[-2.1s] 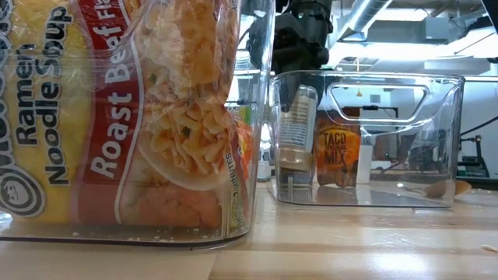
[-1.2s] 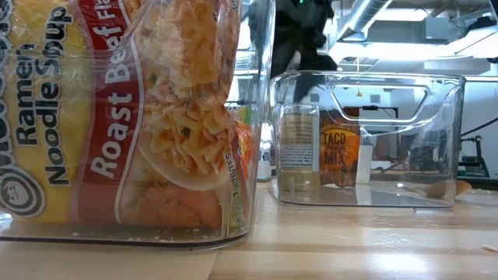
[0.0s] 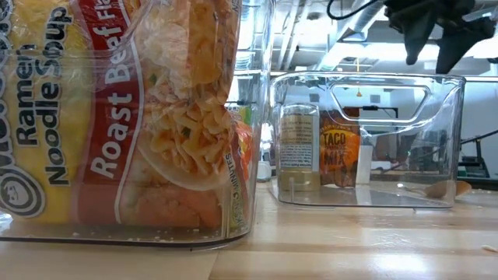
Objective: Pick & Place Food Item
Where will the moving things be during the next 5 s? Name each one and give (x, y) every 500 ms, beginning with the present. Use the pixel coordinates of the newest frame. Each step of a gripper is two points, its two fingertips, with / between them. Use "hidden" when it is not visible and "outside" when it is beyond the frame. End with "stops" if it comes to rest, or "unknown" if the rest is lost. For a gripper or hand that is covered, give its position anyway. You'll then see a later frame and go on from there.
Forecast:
spice jar with tan powder: (300, 148) (300, 148) (300, 148) (300, 148) (300, 148) (300, 148) (300, 148) (300, 148) (300, 142) (322, 146) (343, 149)
clear plastic spice bin: (367, 139) (367, 139) (367, 139) (367, 139) (367, 139) (367, 139) (367, 139) (367, 139) (370, 135) (378, 137) (386, 139)
wooden spoon: (447, 189) (447, 189) (447, 189) (447, 189) (447, 189) (447, 189) (447, 189) (447, 189) (459, 189) (473, 191) (487, 193)
robot's left gripper: (193, 28)/(203, 10) (194, 26)/(205, 7) (194, 24)/(205, 5) (195, 22)/(206, 2) (195, 22)/(206, 2) (197, 16)/outside (198, 15)/outside (200, 13)/outside stops
robot's right gripper: (410, 66)/(438, 78) (417, 104)/(459, 108) (431, 145)/(471, 148) (423, 177)/(455, 183) (415, 183)/(444, 190) (418, 184)/(447, 191) (419, 184)/(444, 190) (415, 189)/(439, 195) (443, 195)/(465, 195) (441, 180)/(461, 181) (438, 153)/(457, 156)

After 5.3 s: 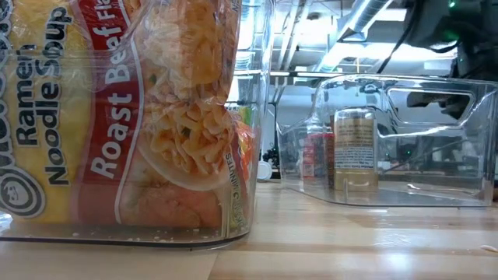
spice jar with tan powder: (356, 151) (354, 151) (350, 150) (349, 150) (349, 150) (343, 150) (339, 150) (335, 149) stops
clear plastic spice bin: (391, 141) (390, 140) (388, 140) (386, 140) (385, 140) (373, 140) (367, 140) stops
red-lidded spice jar: (321, 159) (320, 159) (319, 159) (318, 159) (317, 159) (313, 159) (311, 159) (306, 159) stops
robot's right gripper: (485, 156)/outside outside outside outside (491, 187)/outside (475, 186)/(491, 185) (446, 183)/(460, 182) (429, 183)/(442, 182) (442, 178)/(455, 176) (456, 188)/(472, 188) (471, 197)/(488, 197)

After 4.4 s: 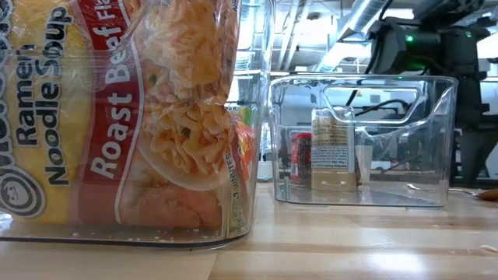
wooden spoon: (492, 194) (492, 194) (492, 194) (492, 194) (450, 137) (412, 90) (388, 88) (364, 87) (341, 99) (335, 117) hidden
robot's left gripper: (202, 10)/outside (202, 11)/outside (202, 11)/outside (202, 11)/outside (202, 11)/outside (201, 12)/outside (200, 14)/outside (210, 17)/outside (222, 24)/outside stops
robot's right gripper: (451, 184)/(466, 185) (471, 196)/(487, 196) (474, 197)/(481, 198) (473, 194)/(474, 194) (436, 141)/(436, 141) (380, 84)/(380, 84) (362, 82)/(362, 82) (345, 78)/(345, 78) (329, 100)/(329, 100) (328, 119)/(328, 119) (334, 140)/(334, 140)

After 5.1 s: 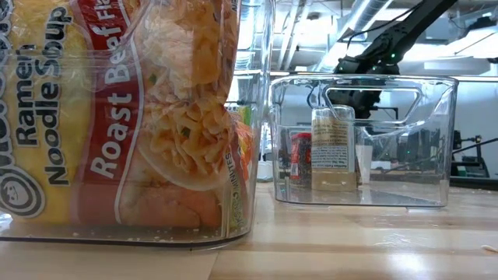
robot's left gripper: (222, 25)/outside (221, 25)/outside (221, 25)/outside (221, 25)/outside (221, 26)/(232, 1) (220, 30)/(232, 6) (222, 29)/(231, 6) (219, 61)/(227, 46) (182, 103)/(186, 92) (128, 138)/(149, 125) (132, 159)/(147, 144)
robot's right gripper: (335, 143)/(335, 143) (336, 147)/(336, 147) (336, 147)/(339, 149) (334, 133)/(340, 137) (336, 83)/(341, 89) (347, 57)/(352, 65) (350, 57)/(355, 66) (349, 56)/(354, 64) (350, 56)/(354, 64) stops

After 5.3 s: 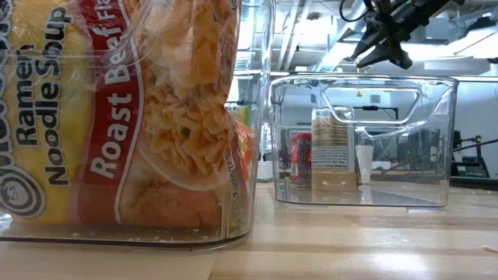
blue pasta bag: hidden hidden hidden hidden hidden hidden hidden (246, 43) (236, 63) (234, 76) (212, 72)
clear plastic noodle bin: (128, 117) (128, 117) (128, 117) (128, 117) (128, 117) (128, 117) (128, 117) (128, 117) (128, 117) (128, 117) (103, 121)
roast beef ramen packet: (113, 109) (113, 109) (113, 109) (113, 109) (113, 109) (113, 109) (113, 109) (113, 109) (113, 109) (111, 111) (86, 110)
robot's left gripper: (137, 165)/(152, 150) (152, 171)/(165, 158) (169, 154)/(169, 154) (208, 96)/(208, 96) (235, 34)/(235, 34) outside outside outside outside outside outside

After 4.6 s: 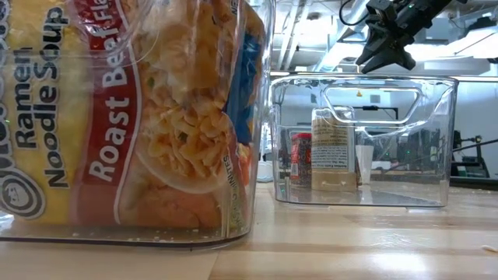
blue pasta bag: (234, 78) (209, 72) (202, 75) (202, 75) (202, 75) (207, 73) stops
clear plastic noodle bin: (128, 117) (100, 121) stops
roast beef ramen packet: (111, 111) (82, 110) (82, 110) (82, 110) (82, 110) (77, 108) stops
robot's left gripper: outside outside outside (67, 66)/(67, 66) (92, 100)/(92, 100) (103, 101)/(103, 101) (74, 27)/(74, 21) outside outside outside outside
robot's right gripper: (358, 66)/(362, 73) (357, 66)/(362, 73) (357, 66)/(362, 73) (359, 67)/(364, 74) (359, 68)/(364, 74) (360, 68)/(365, 75) (360, 68)/(365, 75) (362, 70)/(367, 77) (363, 71)/(369, 78) (366, 73)/(372, 80) (367, 75)/(373, 81)

